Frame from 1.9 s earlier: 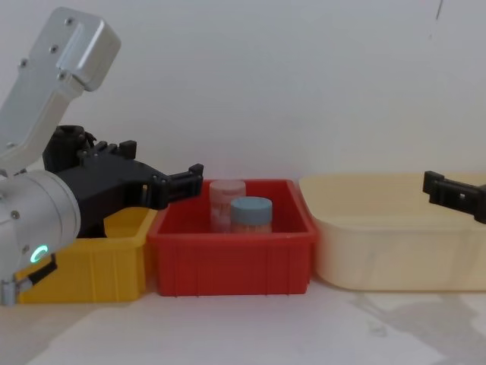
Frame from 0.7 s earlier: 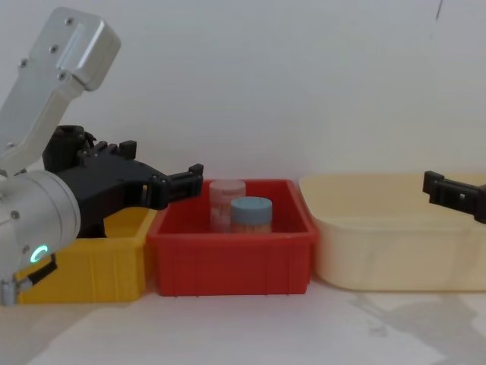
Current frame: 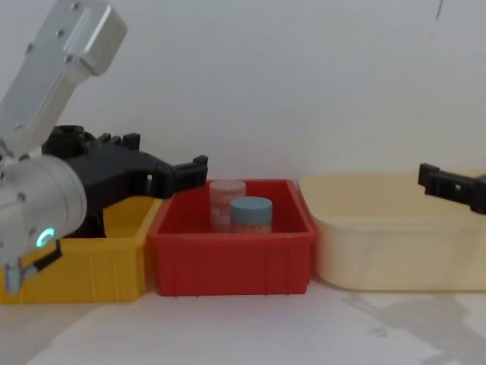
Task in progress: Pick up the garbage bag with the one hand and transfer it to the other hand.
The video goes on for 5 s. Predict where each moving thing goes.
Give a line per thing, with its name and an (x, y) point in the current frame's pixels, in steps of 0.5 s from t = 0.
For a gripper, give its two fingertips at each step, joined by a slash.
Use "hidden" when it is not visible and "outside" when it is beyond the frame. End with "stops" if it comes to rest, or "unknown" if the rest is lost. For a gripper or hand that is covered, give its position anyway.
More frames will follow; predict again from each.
left gripper: (203, 170)/(134, 144) (139, 142)/(89, 126) (75, 114)/(43, 107) (27, 90)/(10, 91) (41, 88)/(23, 90) (34, 107)/(17, 109) (34, 125)/(18, 127) (58, 135)/(36, 135) (82, 145)/(55, 143) (102, 155)/(70, 151) (109, 164)/(76, 158)
right gripper: (423, 175)/(484, 152) (351, 136)/(399, 121) (280, 98)/(311, 90) (218, 73)/(237, 71) (200, 98)/(219, 96) (192, 111)/(214, 108) (186, 123)/(210, 119) (183, 127)/(209, 122) (180, 131)/(208, 126) (181, 139)/(210, 132) (195, 161)/(222, 152)

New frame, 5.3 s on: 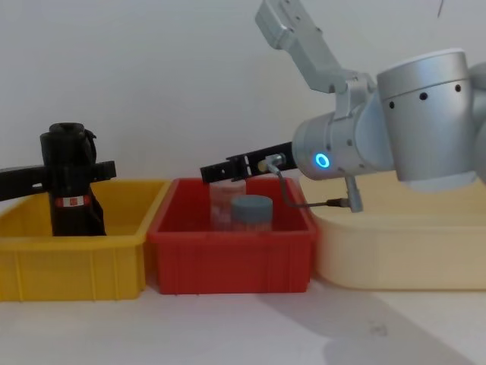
black garbage bag roll: (74, 202) (74, 202) (74, 202) (74, 202) (74, 202) (74, 202) (76, 202) (77, 202) (78, 196) (85, 171) (128, 95)
toothpick jar with blue lid: (251, 230) (254, 230) (255, 230) (252, 229) (249, 229) (246, 229) (245, 229) (245, 229) (245, 225) (245, 204) (266, 124)
left gripper: (112, 170)/(80, 163) (114, 171)/(80, 164) (114, 171)/(80, 164) (113, 171)/(81, 164) (112, 171)/(81, 165) (112, 171)/(81, 165) (104, 172)/(86, 167) (101, 172)/(87, 168) (101, 166)/(88, 163) (108, 140)/(95, 139) (148, 63)/(134, 66)
right gripper: (204, 175)/(230, 164) (224, 200)/(251, 186) (224, 212)/(251, 198) (222, 214)/(247, 200) (222, 214)/(244, 201) (221, 214)/(241, 202) (221, 214)/(241, 202) (221, 214)/(241, 202) (221, 207)/(241, 196) (222, 180)/(243, 171) (246, 93)/(268, 88)

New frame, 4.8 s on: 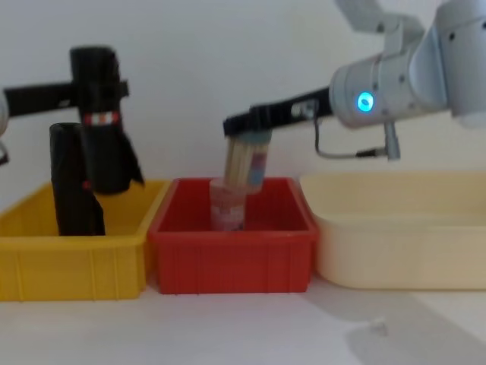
black garbage bag roll: (103, 120) (164, 56) (226, 56) (244, 55) (248, 54) stops
toothpick jar with blue lid: (248, 158) (295, 74) (363, 68) (429, 111) (433, 138) (427, 174) (414, 214) stops
left gripper: (125, 89)/(110, 90) (184, 24)/(169, 30) (244, 27)/(227, 33) (263, 25)/(245, 30) (267, 24)/(249, 29) stops
right gripper: (226, 128)/(248, 122) (275, 42)/(297, 39) (343, 40)/(364, 38) (408, 86)/(428, 81) (412, 113)/(432, 107) (409, 127)/(433, 119) (401, 132)/(433, 123) (372, 106)/(409, 98) (308, 69)/(349, 63) (259, 78)/(302, 59) (245, 83)/(285, 65)

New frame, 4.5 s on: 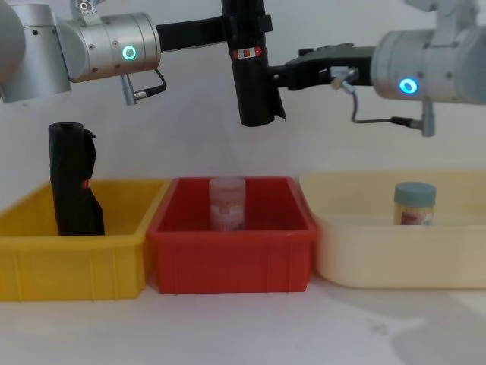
black garbage bag roll: (250, 53) (250, 53) (250, 53) (250, 53) (250, 53) (249, 53) (248, 53) (248, 53) (258, 53) (307, 48) (356, 43)
left gripper: (269, 24)/(251, 29) (269, 24)/(251, 29) (269, 24)/(251, 29) (269, 24)/(251, 29) (269, 24)/(251, 29) (269, 24)/(251, 29) (269, 24)/(251, 29) (270, 23)/(250, 29) (276, 21)/(244, 30) stops
right gripper: (259, 78)/(302, 59) (245, 83)/(285, 65) (232, 88)/(269, 71) (223, 88)/(260, 73) (219, 87)/(258, 72) (225, 85)/(251, 74) (226, 84)/(248, 75) (226, 84)/(248, 75) (236, 83)/(258, 74) (284, 78)/(306, 69) (332, 72)/(353, 64)

